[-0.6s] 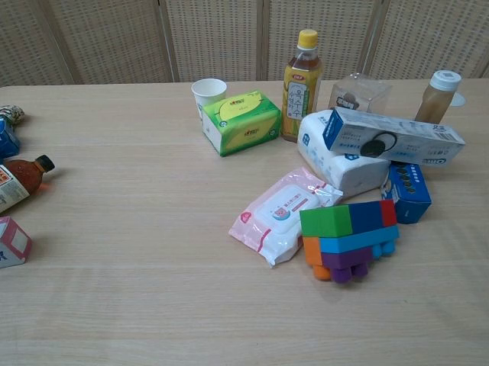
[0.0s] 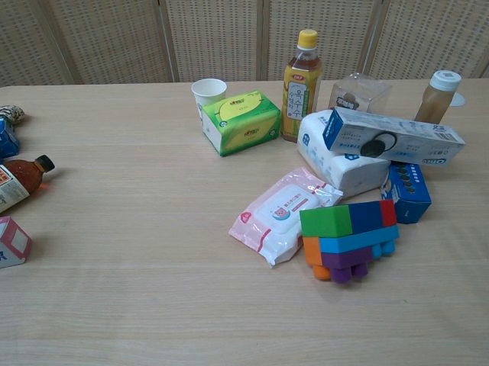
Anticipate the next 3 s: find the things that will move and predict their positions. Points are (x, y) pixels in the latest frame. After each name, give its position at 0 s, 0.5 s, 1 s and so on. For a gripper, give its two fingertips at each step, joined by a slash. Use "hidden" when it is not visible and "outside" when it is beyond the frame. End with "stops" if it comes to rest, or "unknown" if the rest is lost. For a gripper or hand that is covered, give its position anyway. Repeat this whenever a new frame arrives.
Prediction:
white Oreo box: (393, 137) (393, 137) (393, 137) (401, 142) (417, 137) (428, 87) (425, 34)
white tissue pack: (343, 153) (343, 153) (343, 153) (348, 157) (355, 160) stops
pink wet wipes pack: (283, 216) (283, 216) (283, 216) (277, 220) (270, 223) stops
robot gripper: outside (429, 143)/(424, 83) (381, 148)/(374, 101) (365, 159)/(362, 112) (377, 157)/(373, 106) (383, 104)/(382, 54) (376, 48)/(378, 0)

